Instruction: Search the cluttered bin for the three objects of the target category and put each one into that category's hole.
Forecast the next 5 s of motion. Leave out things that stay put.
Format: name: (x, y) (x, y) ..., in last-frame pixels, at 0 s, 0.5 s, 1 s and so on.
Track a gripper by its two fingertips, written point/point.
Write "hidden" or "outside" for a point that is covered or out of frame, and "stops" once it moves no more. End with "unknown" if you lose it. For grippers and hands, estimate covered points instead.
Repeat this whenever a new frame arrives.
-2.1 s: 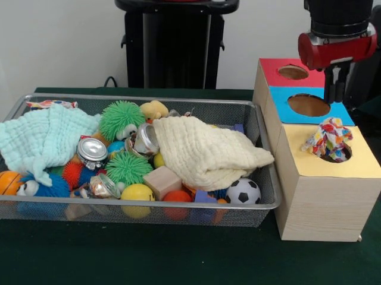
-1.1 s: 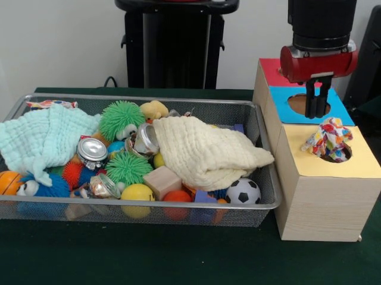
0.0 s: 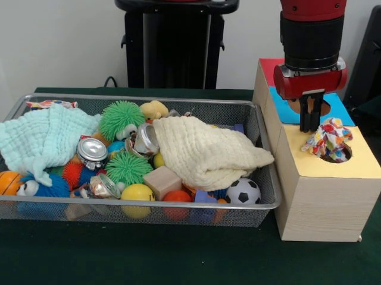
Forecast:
colorful patterned cloth: (330, 140) (330, 140) (331, 141) (331, 141) (331, 141) (331, 141) (331, 142) (329, 145) (328, 148) stops
gripper: (307, 131)/(307, 131) (318, 124)/(318, 124) (336, 114)/(336, 114) (337, 114)/(337, 114) (335, 116)/(335, 116) (332, 117)/(332, 117) (325, 122)/(325, 122) (320, 138)/(320, 138) (318, 151)/(318, 151) (318, 157)/(318, 157) (324, 153)/(324, 153)

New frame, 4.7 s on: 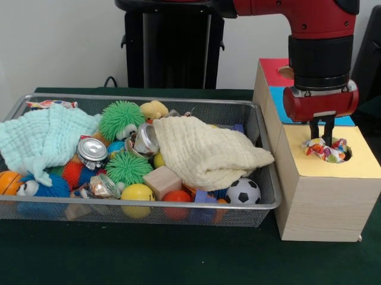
gripper: (318, 157)/(318, 157) (324, 152)/(324, 152) (339, 113)/(339, 113) (344, 101)/(344, 101) (340, 106)/(340, 106) (331, 124)/(331, 124) (323, 144)/(323, 144) (324, 155)/(324, 155) (325, 162)/(325, 162) (321, 159)/(321, 159) (322, 157)/(322, 157)

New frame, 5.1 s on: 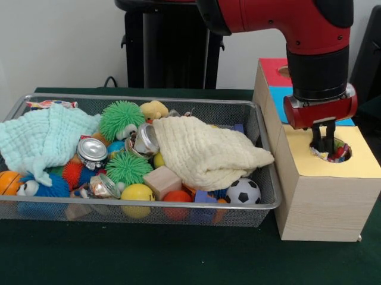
gripper: (322, 157)/(322, 157) (327, 145)/(327, 145) (335, 124)/(335, 124) (337, 121)/(337, 121) (331, 125)/(331, 125) (318, 139)/(318, 139) (317, 149)/(317, 149) (331, 152)/(331, 152) (332, 155)/(332, 155) stops

